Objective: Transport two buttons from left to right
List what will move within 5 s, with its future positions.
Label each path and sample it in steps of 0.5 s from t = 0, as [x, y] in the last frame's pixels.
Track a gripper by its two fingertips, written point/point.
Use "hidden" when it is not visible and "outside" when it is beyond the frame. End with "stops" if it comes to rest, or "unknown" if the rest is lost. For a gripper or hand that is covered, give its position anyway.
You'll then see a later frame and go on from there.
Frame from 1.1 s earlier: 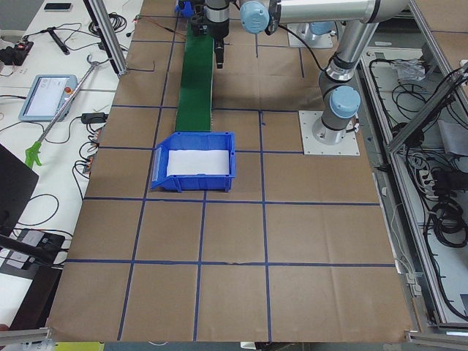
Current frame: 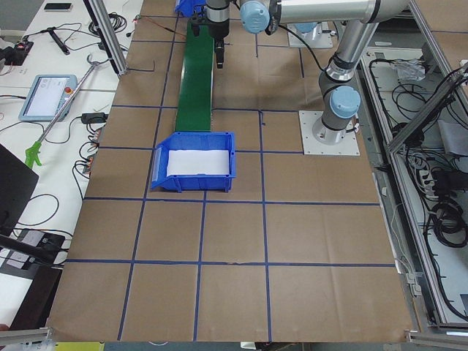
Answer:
robot's right gripper: outside outside outside [200, 3]/outside [198, 2]/outside outside outside outside outside outside outside

